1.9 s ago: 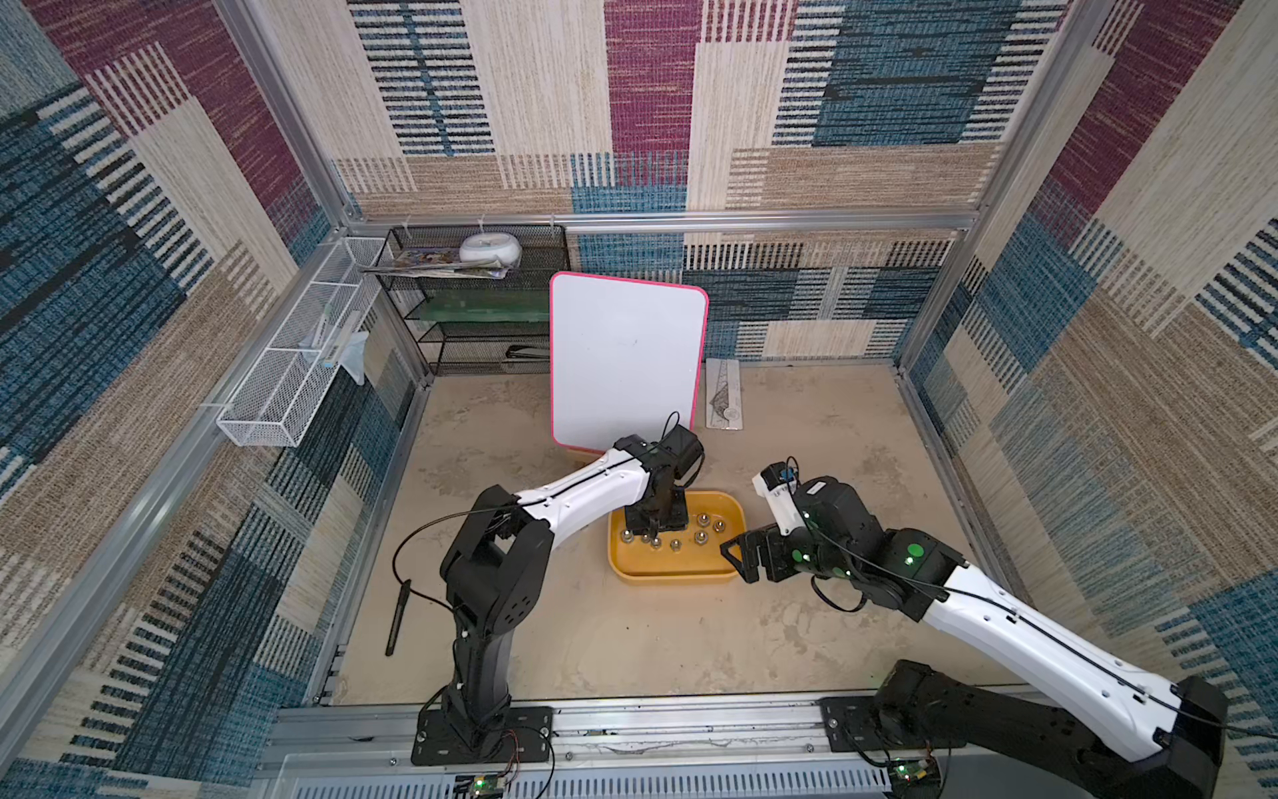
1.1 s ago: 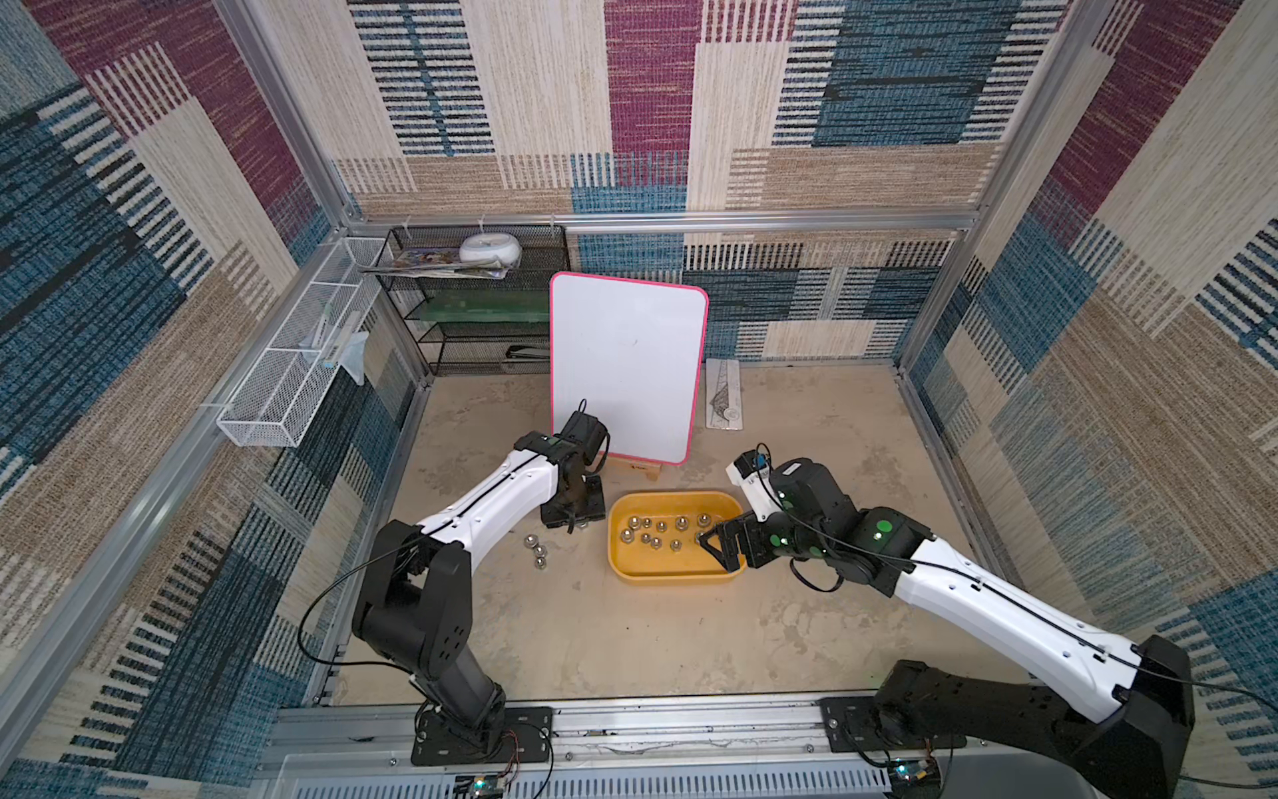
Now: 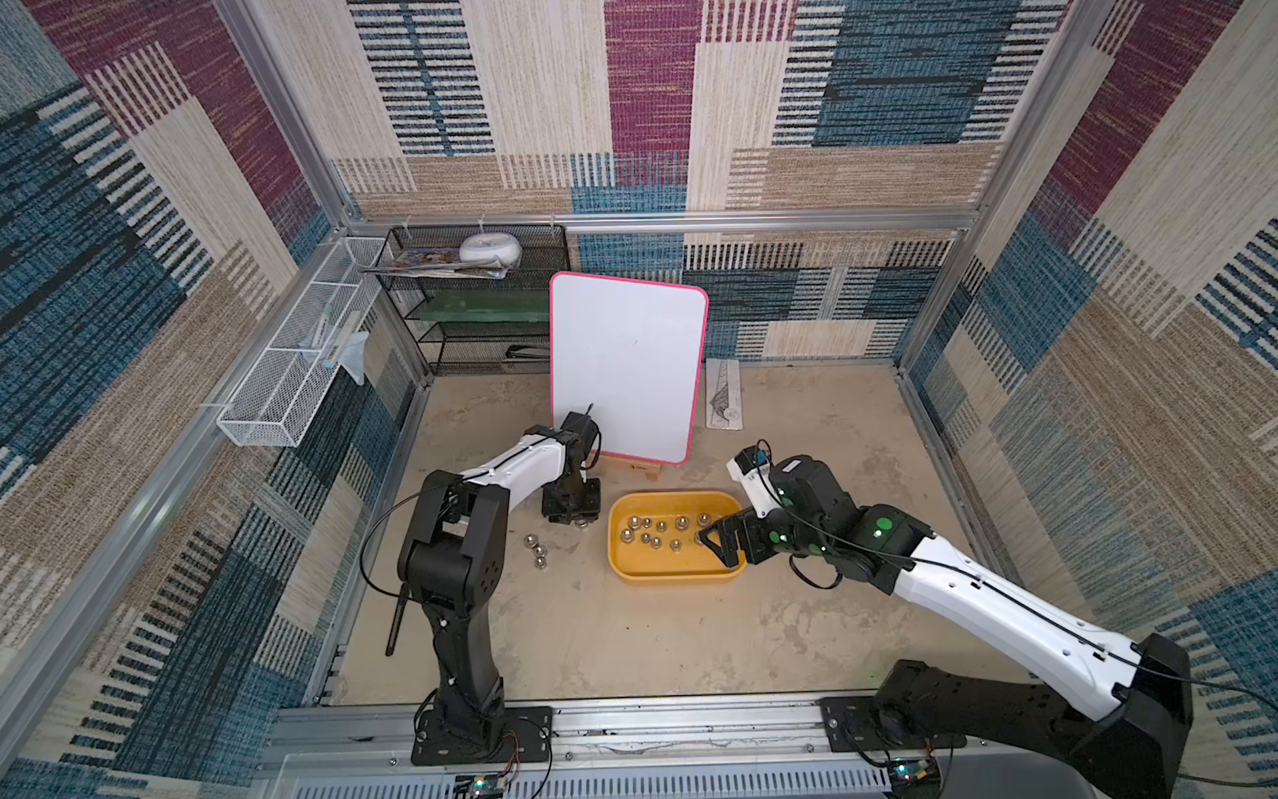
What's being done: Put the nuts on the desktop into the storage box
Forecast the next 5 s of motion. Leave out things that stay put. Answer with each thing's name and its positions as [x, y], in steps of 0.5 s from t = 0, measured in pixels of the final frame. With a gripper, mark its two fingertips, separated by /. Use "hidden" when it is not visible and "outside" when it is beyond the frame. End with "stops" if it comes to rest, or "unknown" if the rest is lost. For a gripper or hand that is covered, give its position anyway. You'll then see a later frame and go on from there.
silver metal nut: [581, 521] [577, 521] [571, 515] hidden hidden hidden [657, 527] stops
robot's left gripper: [571, 522]/[593, 521] [573, 526]/[590, 525] [574, 518]/[587, 517] [603, 503]/[616, 501] [651, 525]/[664, 524] [665, 535]/[678, 534] [665, 530]/[678, 530] [664, 534]/[677, 534] [656, 529]/[669, 529] [665, 532]/[678, 532] [664, 534]/[678, 534]

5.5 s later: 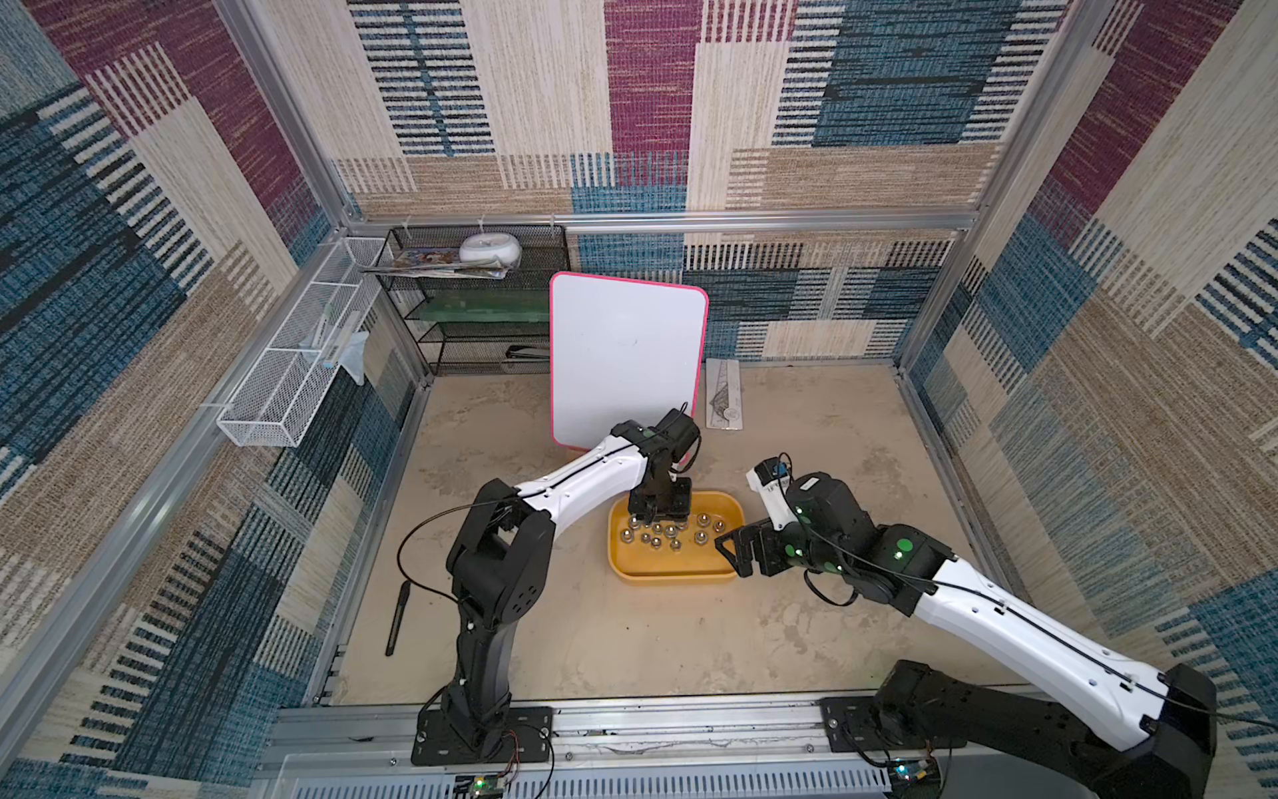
robot's left gripper: [661, 519]/[684, 520] [601, 508]/[640, 504] [523, 539]/[574, 524] [491, 570]/[534, 550] [515, 552]/[548, 539] [522, 546]/[547, 539] [528, 545]/[542, 541] [543, 519]/[558, 514] [622, 507]/[636, 506] [677, 526]/[691, 527] [679, 538]/[693, 539]
robot's right gripper: [717, 543]/[761, 527] [694, 536]/[735, 516] [672, 528]/[710, 503] [669, 525]/[707, 500] [673, 527]/[712, 502] [678, 527]/[718, 503] [678, 527]/[718, 503] [679, 528]/[720, 505] [705, 536]/[748, 516] [725, 538]/[772, 523] [726, 539]/[773, 525]

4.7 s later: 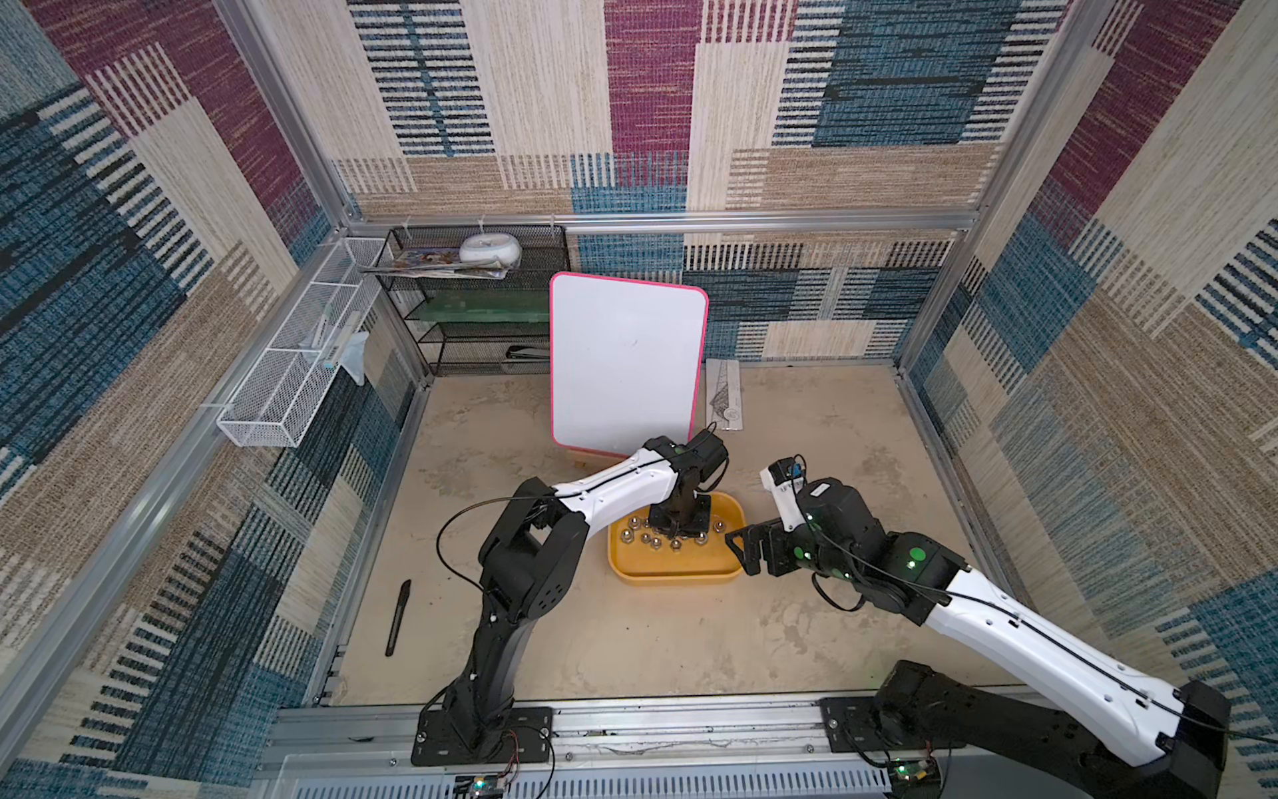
robot's left gripper: [679, 533]/[693, 534] [679, 539]/[693, 540] [674, 536]/[698, 539] [664, 517]/[692, 520] [575, 522]/[630, 515] [519, 558]/[562, 542] [525, 551]/[554, 541] [528, 554]/[555, 545] [538, 553]/[549, 550] [540, 527]/[552, 523] [600, 511]/[613, 510]
robot's right gripper: [727, 538]/[774, 524] [725, 539]/[772, 525] [725, 539]/[772, 525] [721, 539]/[767, 524] [706, 536]/[750, 518] [686, 534]/[727, 512] [678, 544]/[715, 520] [666, 544]/[698, 518] [666, 543]/[698, 516] [674, 543]/[707, 516] [704, 543]/[745, 521]

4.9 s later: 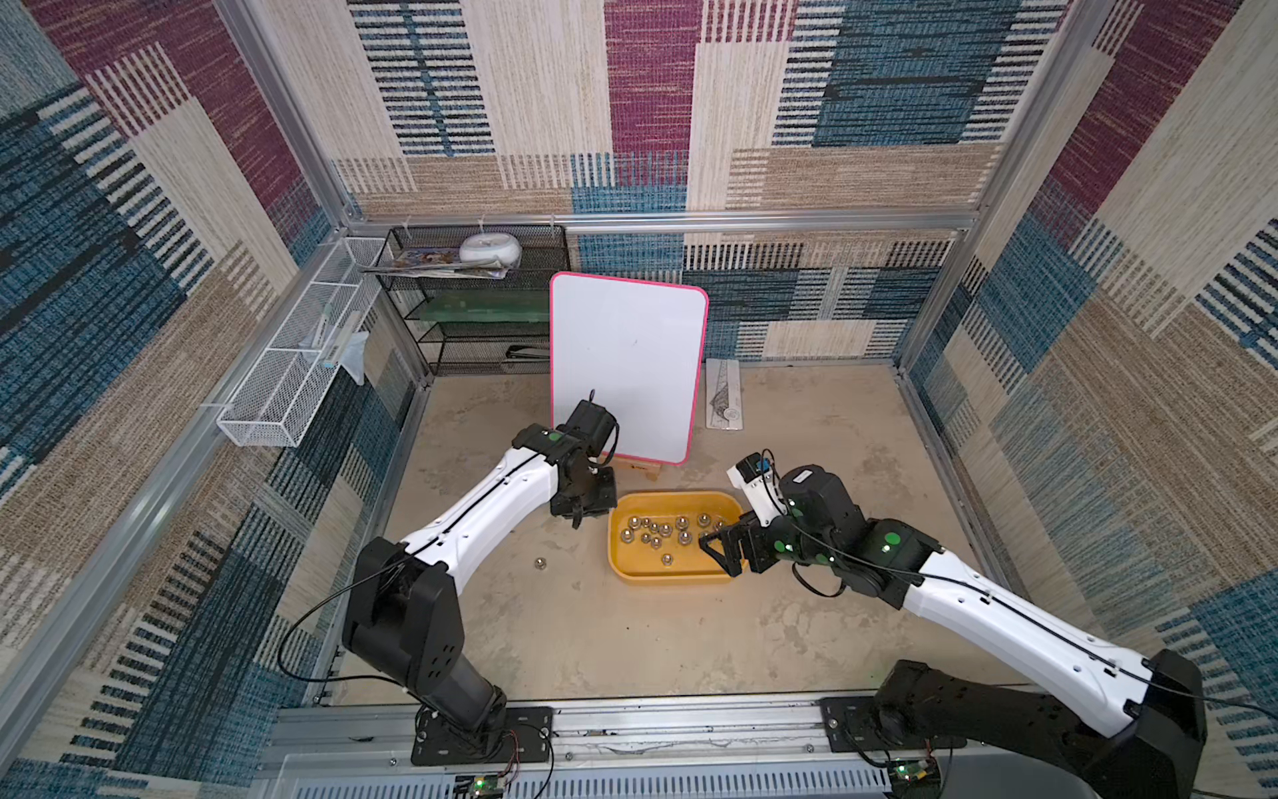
robot's left gripper: [591, 510]/[603, 508] [656, 520]/[669, 521] [688, 519]/[700, 520] [689, 526]/[701, 528] [689, 526]/[701, 528] [682, 522]/[706, 526] [671, 509]/[695, 512] [594, 523]/[623, 520] [524, 564]/[556, 554] [530, 559]/[557, 551] [531, 568]/[552, 563]
robot's right gripper: [700, 543]/[739, 520] [721, 546]/[764, 527] [729, 545]/[774, 529] [729, 544]/[775, 529] [730, 544]/[775, 528] [729, 544]/[774, 529] [723, 542]/[768, 525] [690, 541]/[729, 518] [669, 536]/[704, 511] stops

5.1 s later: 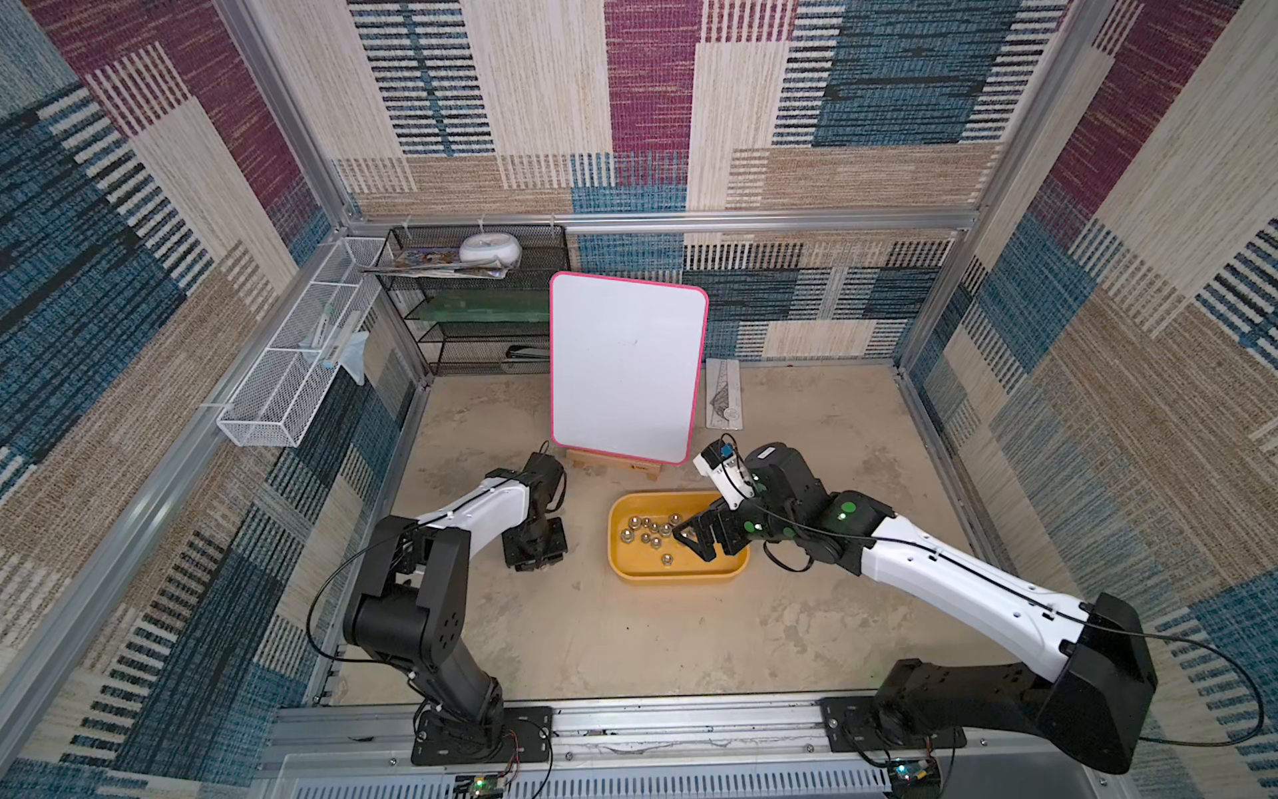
silver metal nut: [539, 561] [537, 557] hidden hidden [663, 537] stops
robot's left gripper: [533, 568]/[552, 563] [538, 561]/[548, 558] [570, 515]/[582, 513] [638, 520]/[650, 520] [662, 536]/[674, 537] [665, 543]/[676, 544] [659, 539]/[682, 541] [621, 484]/[668, 482] [490, 515]/[544, 498] [431, 539]/[483, 519] [450, 503]/[502, 489]
robot's right gripper: [674, 533]/[711, 508] [674, 533]/[711, 508] [682, 534]/[720, 510] [703, 537]/[746, 516] [717, 539]/[762, 521] [719, 538]/[765, 521] [719, 539]/[764, 521] [740, 509]/[792, 499] [808, 482]/[864, 484] [846, 472]/[900, 480] [841, 466]/[893, 473]

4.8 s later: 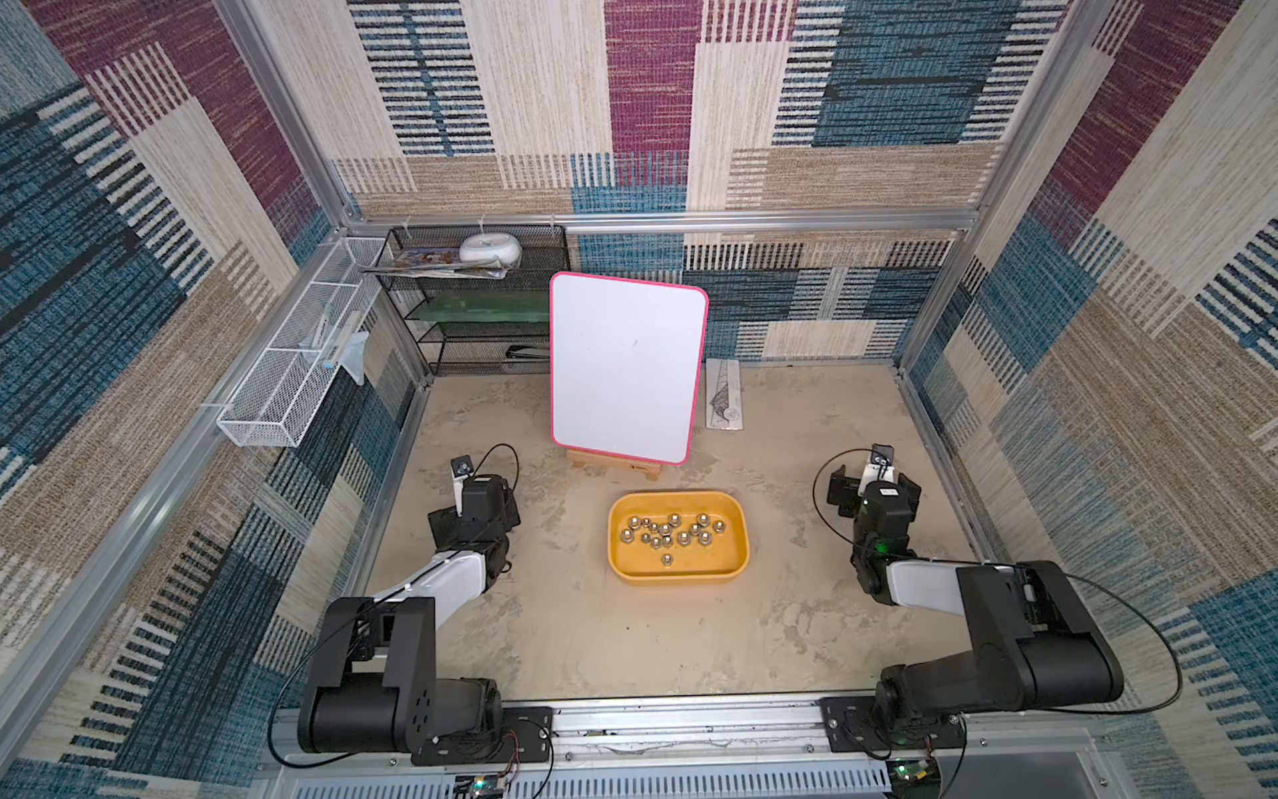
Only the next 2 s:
robot's left gripper: [443, 514]/[495, 497] [475, 494]/[525, 487] [491, 483]/[539, 482] stops
robot's right gripper: [847, 468]/[901, 476] [834, 473]/[885, 477] [831, 469]/[883, 471] [831, 468]/[883, 471] [817, 477]/[864, 468]

